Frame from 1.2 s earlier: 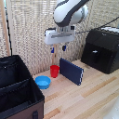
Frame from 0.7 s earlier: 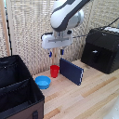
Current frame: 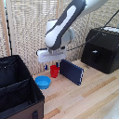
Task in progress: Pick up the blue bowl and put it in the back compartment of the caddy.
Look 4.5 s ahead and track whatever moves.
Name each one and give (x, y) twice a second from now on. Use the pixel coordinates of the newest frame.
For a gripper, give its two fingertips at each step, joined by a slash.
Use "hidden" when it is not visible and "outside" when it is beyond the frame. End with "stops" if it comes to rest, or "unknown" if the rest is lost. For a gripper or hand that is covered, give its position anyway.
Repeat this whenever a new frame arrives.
blue bowl: (43, 82) (43, 82) (43, 80) (43, 78) (43, 76) (41, 61) (33, 48) (22, 38) (12, 44) (4, 53)
gripper: (57, 67)/(47, 69) (56, 75)/(46, 77) (55, 83)/(47, 85) (51, 84)/(49, 85) (51, 76)/(51, 76) (50, 60)/(50, 60) (43, 47)/(42, 47) (32, 37)/(31, 37) (19, 42)/(19, 42) (12, 54)/(12, 54)

